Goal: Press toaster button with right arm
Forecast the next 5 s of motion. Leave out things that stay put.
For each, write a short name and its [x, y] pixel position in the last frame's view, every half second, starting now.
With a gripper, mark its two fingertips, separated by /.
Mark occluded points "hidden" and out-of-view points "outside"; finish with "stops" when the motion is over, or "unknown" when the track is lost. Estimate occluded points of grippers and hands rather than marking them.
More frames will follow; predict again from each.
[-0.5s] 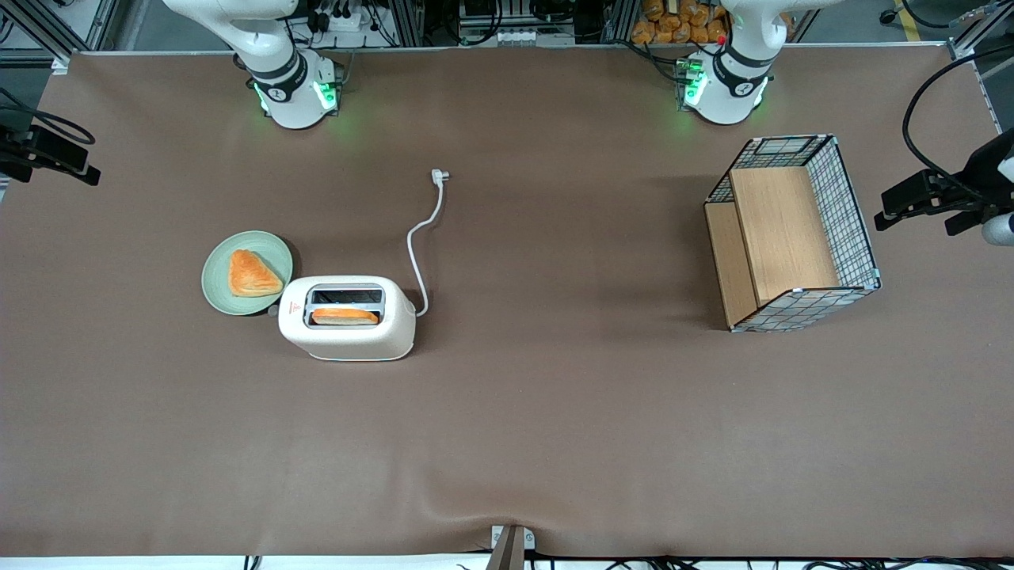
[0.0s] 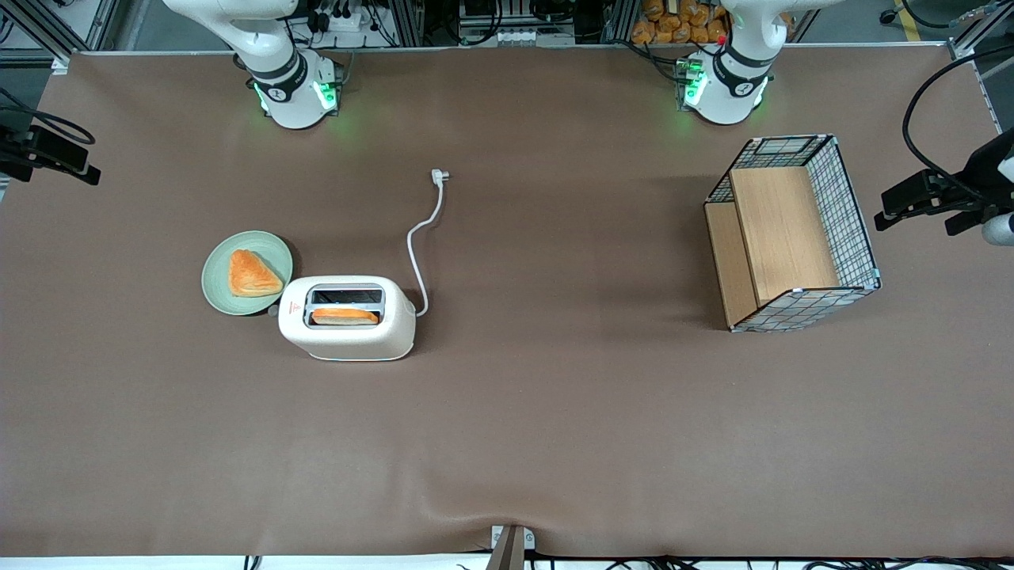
gripper: [36, 177]/[97, 179] [56, 193]/[115, 195] [104, 211]/[155, 211] [137, 237]/[182, 238] [155, 252]/[195, 254] [201, 266]/[207, 266] [232, 287]/[232, 287] [246, 292]/[246, 292] [259, 303]/[260, 303] [264, 309]/[265, 309] [278, 308]/[279, 308]

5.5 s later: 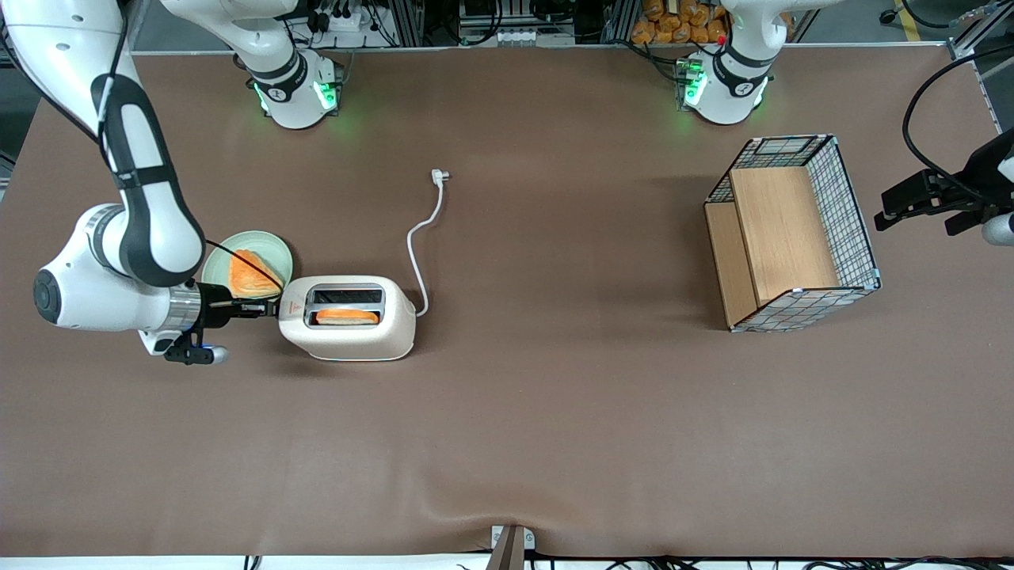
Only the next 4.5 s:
gripper: [282, 310]/[282, 310] [287, 313]/[287, 313] [289, 315]/[289, 315] [288, 316]/[289, 316] [270, 317]/[270, 317] [197, 315]/[221, 311] [98, 288]/[150, 278] [69, 221]/[128, 216] [41, 197]/[103, 195] [41, 196]/[103, 195]

